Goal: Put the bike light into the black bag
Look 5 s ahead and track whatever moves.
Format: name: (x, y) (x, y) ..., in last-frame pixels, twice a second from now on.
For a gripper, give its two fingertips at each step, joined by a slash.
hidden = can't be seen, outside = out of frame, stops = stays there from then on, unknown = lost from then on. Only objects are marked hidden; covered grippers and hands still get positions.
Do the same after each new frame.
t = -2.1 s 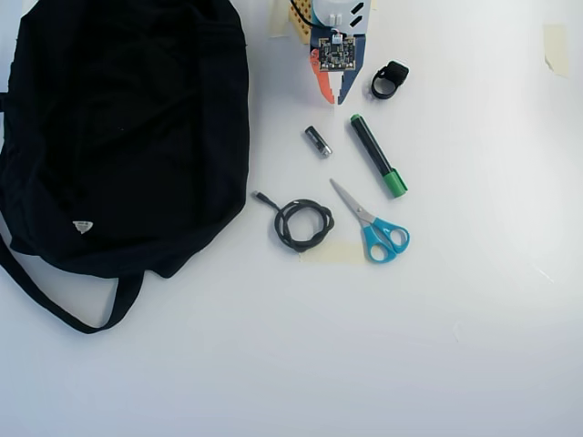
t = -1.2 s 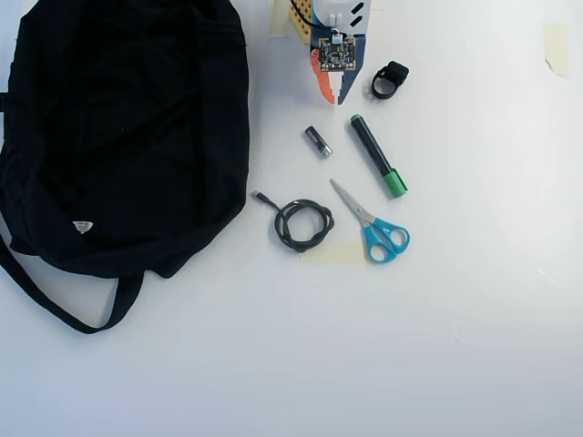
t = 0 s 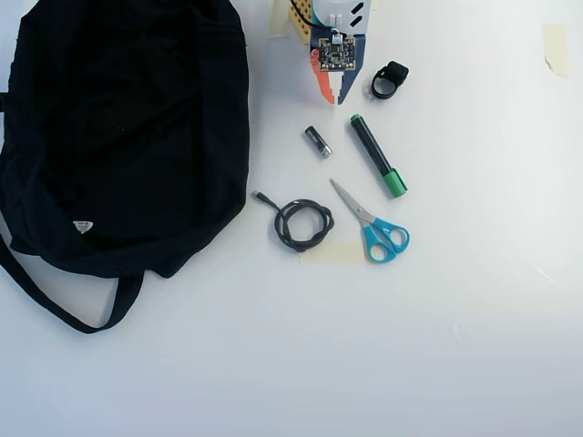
orange and blue gripper: (332, 103)/(340, 104) (351, 121)/(359, 121) (386, 169)/(396, 169) (385, 241)/(397, 242) (397, 218)/(408, 219) (409, 158)/(418, 158) (413, 108)/(421, 107) (405, 87)/(412, 85) (394, 86)/(401, 84) (370, 88)/(395, 81) (353, 87)/(391, 80)

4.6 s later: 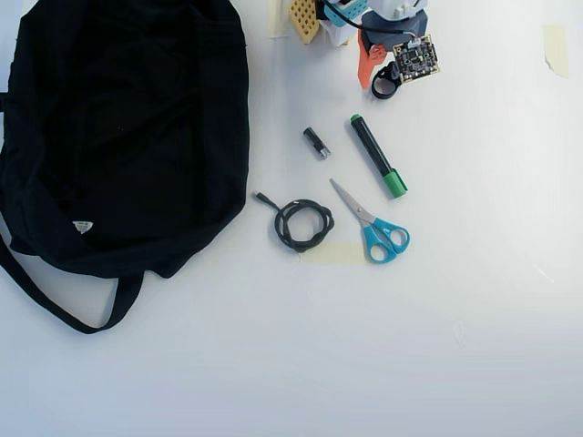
black bike light with ring strap: (389, 80) (389, 80) (389, 80) (389, 80) (390, 79) (391, 77) (394, 77) (397, 76) (407, 76) (428, 77) (424, 91)
orange and blue gripper: (365, 88)/(394, 80) (350, 87)/(390, 80) (334, 85)/(387, 81) (328, 85)/(387, 81) (328, 88)/(388, 83) (333, 93)/(388, 85) (353, 91)/(390, 84) (373, 89)/(392, 84) (392, 88)/(402, 84) (412, 88)/(423, 84) (406, 99)/(418, 93)

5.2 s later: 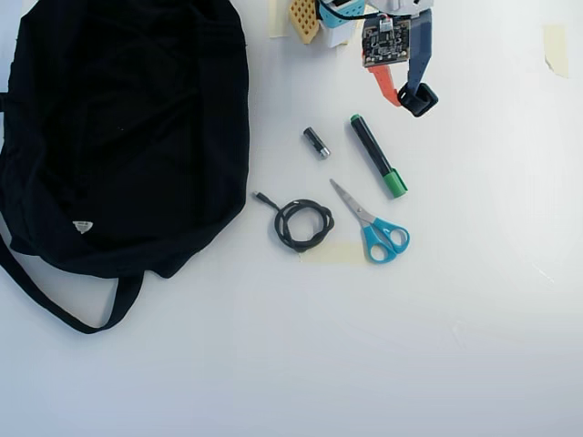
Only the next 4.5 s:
black bike light with ring strap: (417, 99) (363, 118) hidden hidden hidden hidden (125, 64) stops
orange and blue gripper: (398, 106)/(410, 98) (345, 124)/(357, 115) (267, 97)/(278, 93) (189, 70)/(200, 71) (111, 43)/(121, 49) (242, 88)/(253, 92) (373, 134)/(384, 135) (359, 125)/(368, 126) (346, 116)/(355, 117) (344, 108)/(351, 109)

